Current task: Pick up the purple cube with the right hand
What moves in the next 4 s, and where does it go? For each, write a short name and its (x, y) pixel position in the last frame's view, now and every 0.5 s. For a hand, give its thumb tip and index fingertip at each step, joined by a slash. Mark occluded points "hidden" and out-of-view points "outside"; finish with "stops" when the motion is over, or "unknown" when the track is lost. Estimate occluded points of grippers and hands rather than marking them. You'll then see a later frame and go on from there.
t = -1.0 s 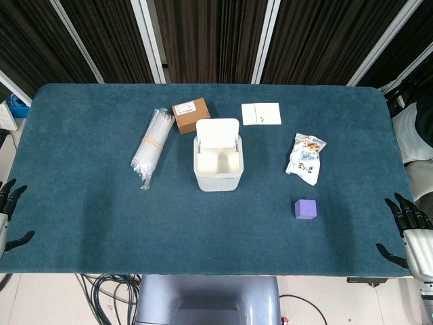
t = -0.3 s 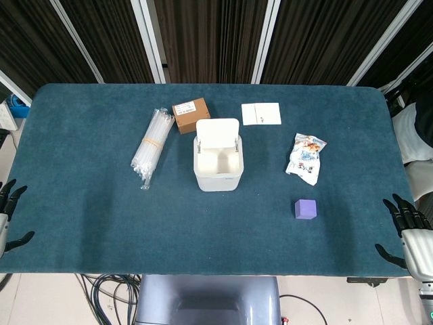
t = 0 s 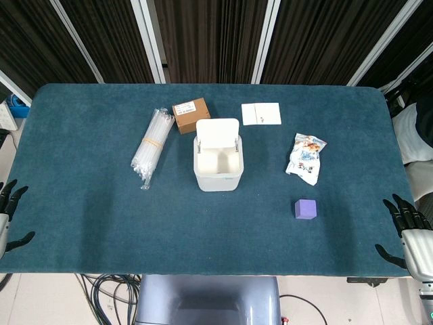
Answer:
purple cube: (305, 209) (305, 209) (305, 209) (306, 207) (307, 178) (271, 160) (225, 156) (214, 173) (216, 171)
right robot hand: (375, 244)/(383, 200) (355, 240)/(350, 194) (315, 232)/(302, 192) (301, 215)/(296, 200) (301, 186)/(298, 169) (266, 171)/(261, 149) (220, 166)/(213, 148) (229, 180)/(211, 135) (290, 186)/(281, 136)

